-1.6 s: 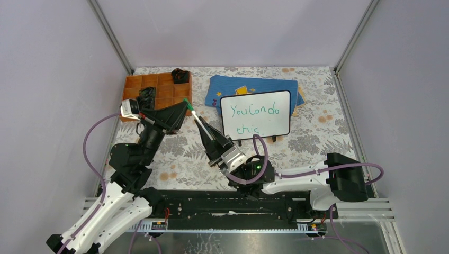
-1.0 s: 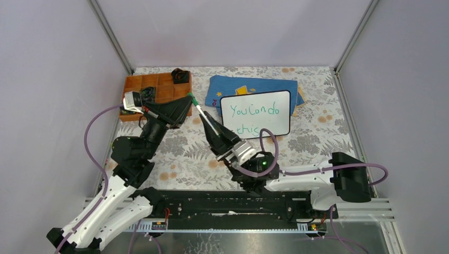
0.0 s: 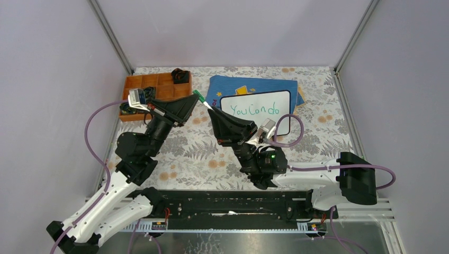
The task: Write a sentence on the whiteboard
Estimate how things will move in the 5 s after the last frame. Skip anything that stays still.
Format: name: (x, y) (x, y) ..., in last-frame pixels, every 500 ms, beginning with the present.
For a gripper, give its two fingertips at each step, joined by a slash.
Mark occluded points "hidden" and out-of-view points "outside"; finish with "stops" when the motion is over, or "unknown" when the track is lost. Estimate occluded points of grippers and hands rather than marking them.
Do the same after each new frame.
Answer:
robot's left gripper: (200, 96)/(200, 96) (200, 97)/(200, 97) (205, 101)/(202, 100) (202, 96)/(199, 96) (205, 96)/(205, 96) (205, 96)/(205, 96) (206, 96)/(206, 96) (208, 94)/(207, 93) (206, 94)/(206, 93) (208, 103)/(207, 102) (208, 104)/(208, 103)

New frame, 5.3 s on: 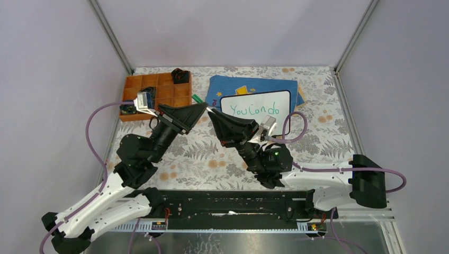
white marker with green cap: (210, 111) (210, 111) (207, 111) (206, 127) (211, 143) (216, 146) (221, 149) (230, 151) (226, 159) stops
robot's left gripper: (209, 104)/(208, 104) (211, 104)/(211, 104) (205, 103)/(205, 103) (207, 118)/(207, 118) (216, 137)/(216, 137) (216, 141)/(216, 141) (215, 137)/(216, 145) (185, 117)/(199, 127) (168, 120)/(190, 120) (165, 125)/(186, 125) (165, 125)/(187, 125)
robot's right gripper: (210, 110)/(212, 109) (211, 111)/(213, 109) (208, 121)/(224, 106) (228, 137)/(240, 118) (213, 160)/(221, 144) (208, 150)/(213, 142) (209, 148)/(209, 148) (231, 151)/(231, 151) (226, 161)/(226, 161) stops

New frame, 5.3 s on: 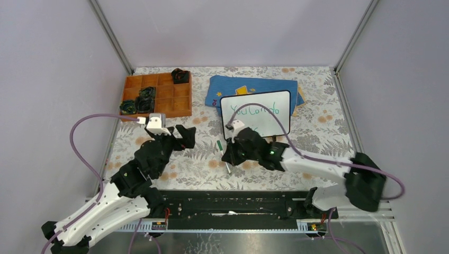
robot's left gripper: (176, 128)/(196, 128) (209, 134)/(221, 141) (223, 140)/(226, 143) (226, 143)/(226, 143) (211, 134)/(223, 141) (181, 121)/(199, 123) (178, 128)/(197, 130) stops
robot's right gripper: (224, 158)/(224, 158) (224, 155)/(224, 155) (224, 155)/(224, 155) (225, 155)/(225, 155) (226, 154)/(226, 154) (225, 152)/(225, 152) (224, 161)/(224, 161) (226, 162)/(226, 162) (226, 162)/(230, 160) (225, 162)/(230, 159) (222, 152)/(234, 145)

